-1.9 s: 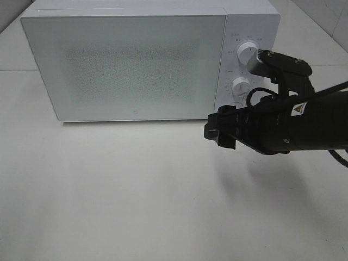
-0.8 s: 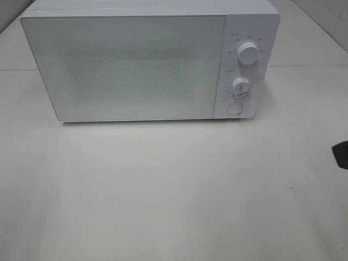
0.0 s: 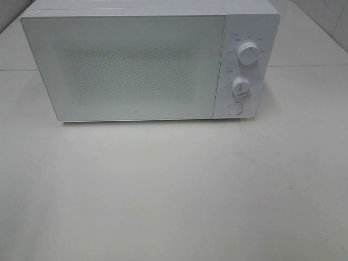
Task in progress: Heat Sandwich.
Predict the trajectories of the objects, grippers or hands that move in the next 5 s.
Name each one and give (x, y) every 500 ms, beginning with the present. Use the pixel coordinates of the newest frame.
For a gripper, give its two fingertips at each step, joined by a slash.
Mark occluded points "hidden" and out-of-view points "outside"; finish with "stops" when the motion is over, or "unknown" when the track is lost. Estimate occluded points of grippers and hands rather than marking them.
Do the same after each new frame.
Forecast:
black robot gripper: outside outside outside outside outside outside (291, 61)/(294, 55) (281, 87)/(284, 82) (257, 103)/(261, 99) (248, 112)/(253, 110) (240, 122)/(245, 121)

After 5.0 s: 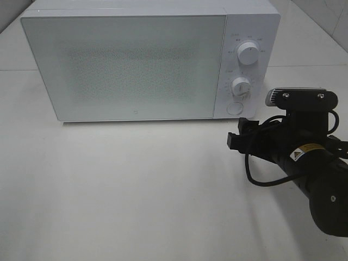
white microwave door: (129, 69) (129, 69) (129, 69) (129, 69) (129, 69) (129, 69) (129, 69) (129, 69) (129, 69) (127, 77) (125, 85)
black robot gripper: (240, 122)/(245, 121) (248, 114)/(251, 110) (256, 114)/(257, 110) (257, 121)/(258, 118) (252, 121)/(253, 118) (239, 115)/(240, 112) (234, 109)/(234, 105) stops

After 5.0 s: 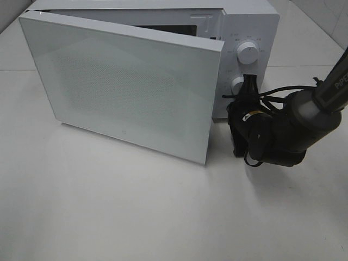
white microwave door: (125, 85) (98, 116) (85, 125) stops
black robot gripper: (232, 110)/(232, 107) (232, 110)/(232, 107) (232, 110)/(232, 107) (231, 109)/(232, 106) (232, 110)/(232, 107) (226, 121)/(224, 117) (226, 132)/(222, 128) (241, 138)/(237, 132) (256, 144)/(251, 136) (269, 151)/(262, 136) (276, 164)/(261, 117)

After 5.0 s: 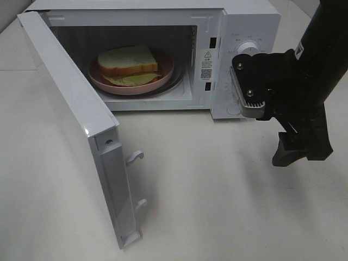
sandwich: (129, 65) (129, 65) (129, 65) (129, 65) (129, 65) (129, 65) (129, 65) (129, 65) (132, 66) (135, 67) (136, 68)
black robot gripper: (276, 164)/(261, 117) (252, 144)/(243, 97) (215, 120)/(211, 74) (182, 110)/(181, 67) (166, 109)/(166, 69) (150, 105)/(151, 68) (146, 109)/(147, 75) (147, 112)/(148, 79) (148, 101)/(148, 86) (149, 95)/(148, 90) (150, 95)/(149, 91)

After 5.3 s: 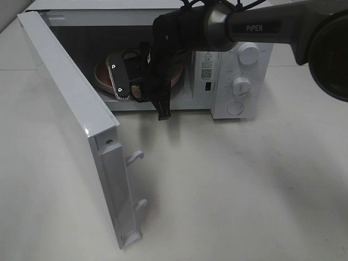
pink plate: (138, 74) (141, 83) (145, 85) (150, 88) (171, 94) (192, 101) (220, 107) (262, 109) (309, 103) (338, 101) (347, 105)
sandwich: (136, 68) (138, 77) (140, 78) (146, 80) (169, 86) (193, 92) (222, 98) (264, 99) (312, 92) (340, 91) (347, 91)
black robot gripper: (151, 96)/(150, 91) (164, 102)/(162, 97) (176, 101)/(173, 95) (189, 99)/(186, 94) (214, 108)/(213, 101) (240, 116)/(240, 108) (273, 125)/(273, 117) (300, 133)/(300, 124) outside outside outside

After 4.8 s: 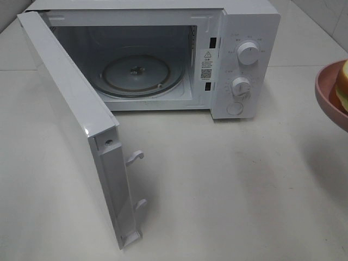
pink plate: (347, 101) (347, 111) (347, 120) hidden hidden hidden hidden hidden hidden hidden hidden
black robot gripper: outside outside (347, 128)/(347, 121) (328, 111)/(329, 105) (347, 101)/(347, 95) (347, 115)/(347, 109) (345, 134)/(345, 128) (339, 150)/(339, 145) (337, 157)/(338, 144) (339, 162)/(341, 135) (343, 166)/(346, 130)

